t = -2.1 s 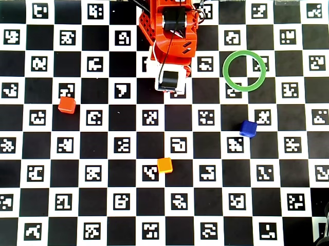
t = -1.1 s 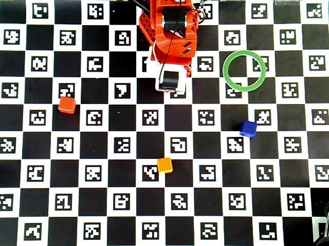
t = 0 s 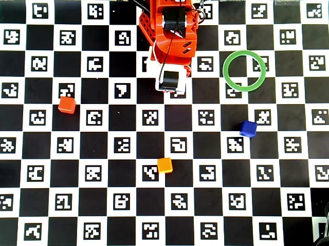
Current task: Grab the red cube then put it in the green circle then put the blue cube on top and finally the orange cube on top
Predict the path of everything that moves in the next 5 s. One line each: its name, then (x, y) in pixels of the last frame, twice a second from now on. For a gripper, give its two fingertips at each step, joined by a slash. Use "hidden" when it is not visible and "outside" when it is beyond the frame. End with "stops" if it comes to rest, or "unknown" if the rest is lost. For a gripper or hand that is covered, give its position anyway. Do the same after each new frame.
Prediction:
red robot gripper: (167, 91)/(168, 92) (167, 91)/(169, 92) (168, 91)/(171, 93) (155, 92)/(157, 98) (122, 92)/(117, 110) (88, 92)/(78, 122) (65, 91)/(54, 125) (66, 91)/(58, 121) (67, 93)/(59, 123) (68, 95)/(61, 125) (69, 96)/(62, 127)

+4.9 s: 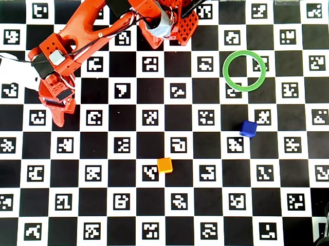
red cube: (67, 105) (67, 105) (67, 105) (68, 104) (71, 103) (72, 101) hidden hidden hidden (209, 81) (227, 74)
red robot gripper: (69, 96)/(61, 127) (70, 98)/(64, 128) (70, 98)/(66, 117) (71, 98)/(67, 113) (73, 97)/(69, 111) (76, 95)/(71, 110) (100, 99)/(96, 114) (143, 99)/(139, 114) (182, 89)/(180, 105) (210, 75)/(210, 91) (227, 67)/(229, 84)

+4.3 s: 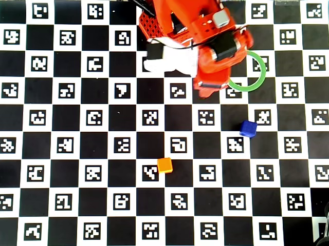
red cube: (202, 84) (220, 77) (238, 70) (252, 66) (250, 71) (248, 70) (252, 69) (249, 69) (248, 69) (246, 72) (245, 68)
red robot gripper: (204, 78)/(203, 94) (220, 70)/(222, 87) (237, 63)/(241, 79) (251, 59)/(256, 75) (250, 64)/(253, 80) (248, 63)/(250, 79) (252, 61)/(254, 78) (249, 61)/(251, 78) (248, 62)/(250, 79) (247, 65)/(248, 81) (246, 60)/(248, 80)

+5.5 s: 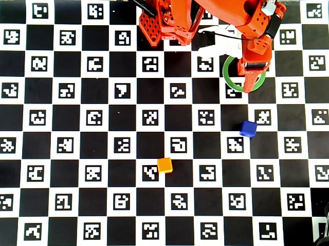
red robot gripper: (246, 60)/(247, 93) (246, 60)/(247, 94) (247, 59)/(247, 95) (251, 62)/(249, 100) (261, 74)/(258, 114) (268, 88)/(264, 128) (265, 104)/(260, 142) (260, 113)/(254, 146) (253, 117)/(246, 148) (251, 119)/(245, 149) (250, 121)/(245, 150)

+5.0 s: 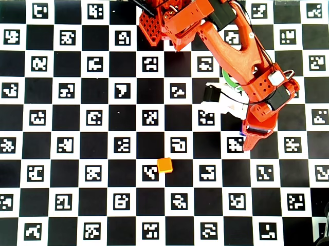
blue cube: (248, 129) hidden hidden hidden hidden (240, 96) (238, 80) (249, 72) (251, 65) stops
red robot gripper: (250, 121)/(245, 150) (250, 122)/(246, 144) (249, 123)/(245, 140) (248, 120)/(244, 137) (244, 107)/(241, 124) (241, 89)/(238, 106) (239, 74)/(238, 91) (249, 65)/(249, 82) (251, 57)/(253, 74) (251, 55)/(254, 72) (251, 55)/(254, 71)

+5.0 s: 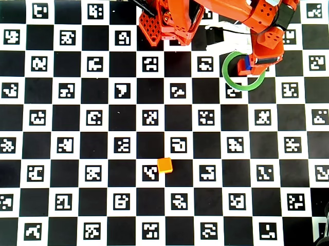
red robot gripper: (251, 55)/(254, 71) (249, 56)/(252, 73) (248, 56)/(251, 73) (248, 54)/(252, 71) (248, 54)/(251, 70) (247, 54)/(251, 78) (247, 55)/(252, 90) (246, 54)/(248, 92) (249, 53)/(249, 91) (254, 67)/(257, 107) (237, 98)/(238, 138)

